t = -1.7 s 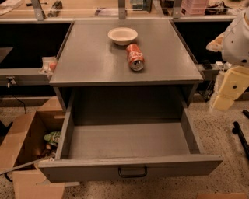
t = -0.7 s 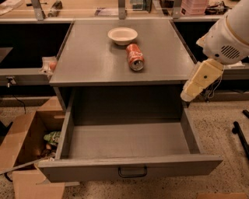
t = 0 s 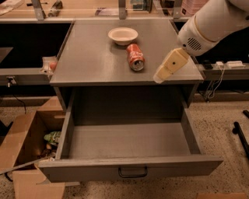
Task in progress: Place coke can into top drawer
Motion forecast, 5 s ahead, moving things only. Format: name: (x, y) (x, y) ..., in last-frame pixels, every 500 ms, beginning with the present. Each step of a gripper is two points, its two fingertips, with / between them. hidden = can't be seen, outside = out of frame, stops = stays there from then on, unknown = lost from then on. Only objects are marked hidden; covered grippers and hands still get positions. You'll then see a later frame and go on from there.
robot gripper with yellow fingers: (157, 80)/(179, 38) (147, 72)/(170, 36) (139, 68)/(164, 35) (135, 66)/(160, 36) (132, 62)/(156, 36) (127, 58)/(151, 37) (123, 56)/(147, 39) (120, 56)/(146, 40) (121, 56)/(144, 43) (123, 55)/(141, 46) (124, 55)/(139, 49)

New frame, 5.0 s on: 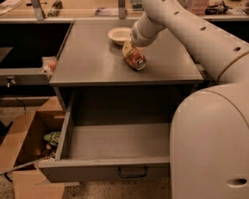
red coke can: (135, 58) (135, 53) (136, 48) (136, 45) (131, 51) (124, 61) (117, 75) (117, 83) (119, 105) (122, 121) (126, 126)
robot gripper with yellow fingers: (124, 55)/(139, 49) (125, 50)/(139, 44) (125, 44)/(139, 39) (125, 41)/(138, 36) (120, 49)/(133, 41) (113, 60)/(126, 49) (105, 74)/(119, 62) (105, 82)/(119, 70) (108, 105)/(120, 92) (112, 121)/(124, 109) (117, 125)/(128, 114)

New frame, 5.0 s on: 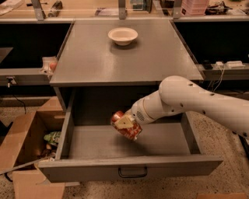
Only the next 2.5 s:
red coke can: (126, 126) (130, 128) (131, 130) (130, 131) (129, 132) (128, 134)
robot gripper with yellow fingers: (117, 125)/(128, 114) (120, 127)/(131, 117) (121, 128)/(132, 119) (121, 129)/(133, 119) (118, 129)/(134, 117) (115, 130)/(136, 116)

